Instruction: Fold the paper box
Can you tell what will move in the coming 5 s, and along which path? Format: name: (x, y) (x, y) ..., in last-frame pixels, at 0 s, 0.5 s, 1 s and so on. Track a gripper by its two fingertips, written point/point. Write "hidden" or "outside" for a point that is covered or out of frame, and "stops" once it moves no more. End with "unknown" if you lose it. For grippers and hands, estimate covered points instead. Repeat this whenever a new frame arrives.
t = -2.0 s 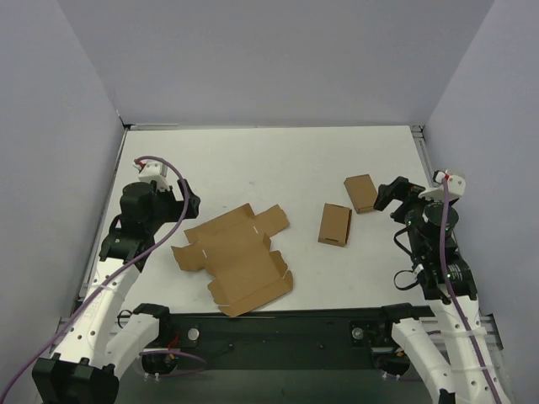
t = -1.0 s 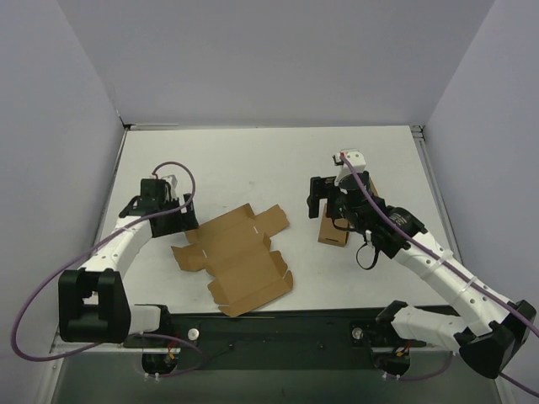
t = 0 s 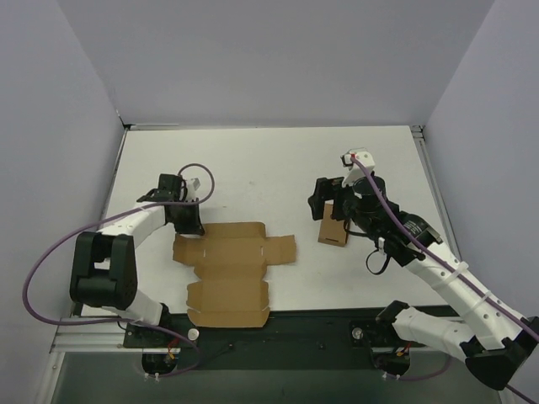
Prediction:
large brown cardboard box blank: (231, 269) (257, 264) (272, 268) (274, 265) (273, 257) (277, 255) (280, 253) (282, 253) (279, 257) stops
robot's left gripper: (203, 232)/(203, 232) (230, 218)/(230, 218) (240, 224)/(240, 224) (243, 226)/(243, 226) (223, 206)/(239, 220) (239, 230)/(255, 238) (264, 245)/(275, 249) (279, 253)/(286, 255) (261, 231)/(271, 234) (261, 199)/(275, 200) (276, 205)/(289, 206)
robot's right gripper: (309, 200)/(341, 194) (282, 228)/(305, 209) (276, 232)/(294, 211) (281, 229)/(285, 223) (294, 221)/(297, 218) (294, 223)/(297, 220) (297, 226)/(300, 223) (297, 225)/(300, 223) (302, 231)/(305, 229) stops

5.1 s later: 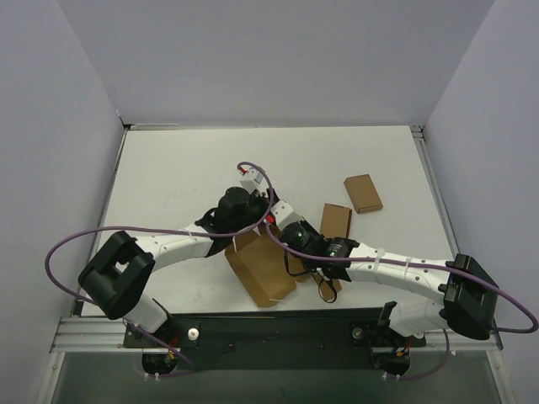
large brown cardboard box blank: (277, 260) (279, 259) (278, 264) (272, 267) (264, 271) (257, 276) (251, 281) (247, 283) (247, 285) (248, 288) (261, 280)
robot's left gripper: (280, 210)/(293, 211) (285, 211)/(292, 211) (282, 219)/(288, 219) (277, 228)/(282, 228) (269, 232)/(273, 232) (262, 231)/(267, 231) (256, 237)/(261, 238) (253, 239)/(258, 240) (252, 239)/(256, 240) (243, 233)/(259, 237) (236, 228)/(254, 233)
robot's right gripper: (300, 231)/(303, 228) (301, 231)/(304, 228) (293, 240)/(310, 227) (282, 253)/(309, 253) (263, 260)/(286, 269) (245, 257)/(275, 249) (260, 259)/(289, 249) (256, 269)/(281, 259) (257, 272)/(274, 265) (267, 271)/(276, 267) (287, 249)/(290, 247)

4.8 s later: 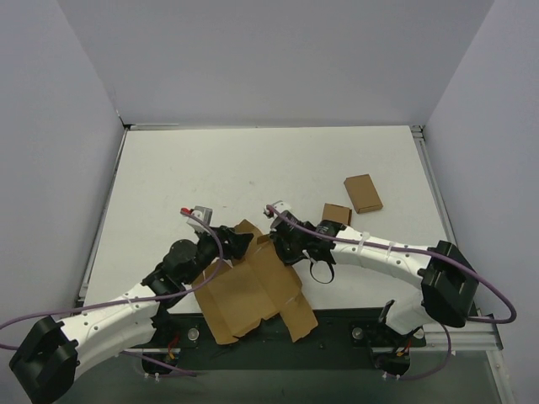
large brown cardboard box blank: (251, 286) (274, 272) (280, 267) stops
robot's left gripper: (234, 228)/(252, 233) (235, 225)/(254, 228) (213, 214)/(232, 212) (228, 216)/(245, 217) (243, 224)/(255, 230) (245, 220)/(258, 226) (216, 227)/(231, 227) (241, 257)/(248, 257) (243, 260)/(249, 260) (239, 256)/(251, 257) (233, 232)/(247, 236)
robot's right gripper: (281, 258)/(285, 256) (291, 237)/(294, 233) (289, 235)/(291, 232) (287, 236)/(288, 233) (287, 236)/(288, 233) (287, 236)/(288, 233) (288, 237)/(289, 233) stops

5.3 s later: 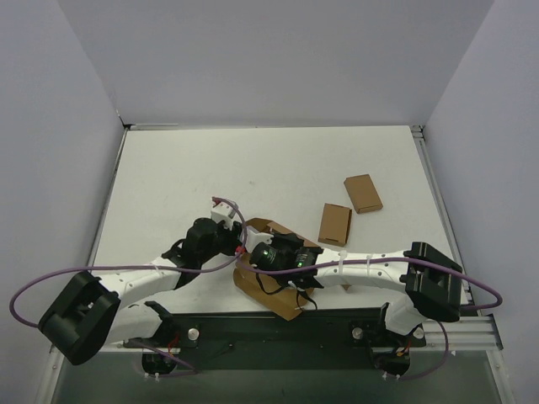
large brown cardboard box blank: (281, 268) (285, 269) (291, 272) (303, 276) (316, 279) (309, 281) (307, 281) (307, 280) (307, 278) (307, 273) (305, 263)
robot's left gripper: (238, 234)/(249, 238) (255, 231)/(255, 231) (262, 239)/(262, 239) (262, 245)/(262, 245) (262, 251)/(262, 251) (259, 250)/(259, 250) (257, 250)/(257, 250) (258, 251)/(258, 251) (257, 252)/(257, 252) (256, 252)/(256, 252) (244, 248)/(258, 252)
robot's right gripper: (291, 237)/(293, 234) (294, 237)/(295, 234) (297, 238)/(298, 235) (305, 249)/(309, 241) (300, 253)/(325, 239) (294, 269)/(320, 265) (300, 267)/(320, 268) (306, 249)/(327, 254) (308, 234)/(325, 245) (304, 232)/(316, 242) (299, 233)/(301, 235)

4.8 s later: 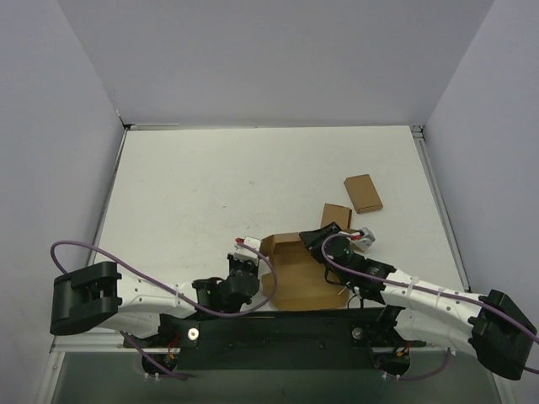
large brown cardboard box blank: (307, 268) (302, 253) (289, 242) (285, 239) (284, 239) (281, 237) (280, 237) (285, 239) (287, 239) (291, 241) (296, 242)
small folded cardboard box: (335, 225) (334, 220) (331, 219) (330, 219) (329, 218) (325, 216) (325, 215) (330, 218) (333, 219) (335, 220) (338, 222)
robot's left gripper: (255, 251)/(255, 252) (231, 237)/(253, 245) (204, 222)/(227, 223) (204, 238)/(226, 239) (212, 251)/(232, 253) (219, 260)/(239, 263) (212, 259)/(233, 259) (224, 259)/(244, 260) (229, 258)/(245, 263) (243, 251)/(254, 258) (254, 247)/(263, 252)
robot's right gripper: (302, 233)/(307, 239) (293, 226)/(294, 229) (272, 212)/(273, 214) (271, 215)/(272, 218) (271, 216)/(272, 219) (263, 216)/(264, 219) (262, 216)/(264, 219) (270, 215)/(270, 218) (274, 217)/(275, 219) (274, 217)/(275, 219) (277, 219)/(279, 221)

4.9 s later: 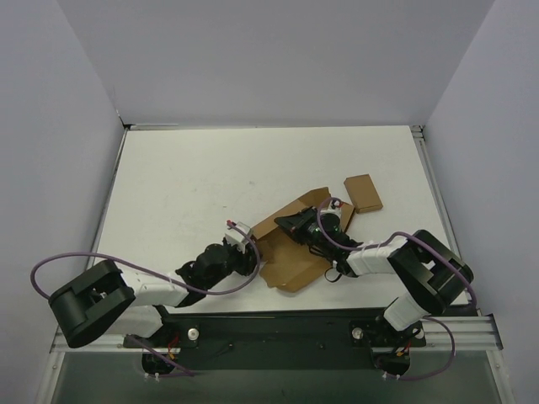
large brown cardboard box blank: (295, 242) (299, 242) (301, 242) (304, 244) (306, 248) (304, 254) (296, 258) (277, 273) (269, 287) (268, 290) (264, 289)
small folded cardboard box: (337, 221) (340, 222) (343, 223) (347, 225) (353, 232) (360, 242) (359, 252) (355, 260) stops
robot's left gripper: (253, 247)/(262, 253) (260, 245)/(269, 249) (260, 247)/(269, 251) (262, 246)/(270, 249) (265, 244)/(269, 246) (264, 240)/(266, 241) (261, 237)/(263, 238) (253, 248)/(254, 249) (252, 260)/(253, 261) (253, 264)/(254, 265) (251, 259)/(256, 262)
robot's right gripper: (276, 219)/(277, 221) (280, 219)/(281, 221) (286, 220)/(288, 223) (287, 222)/(289, 225) (291, 226)/(293, 228) (292, 229)/(293, 232) (299, 235)/(309, 245) (301, 235)/(326, 232) (289, 269)/(309, 252) (293, 261)/(297, 257) (294, 264)/(296, 260)

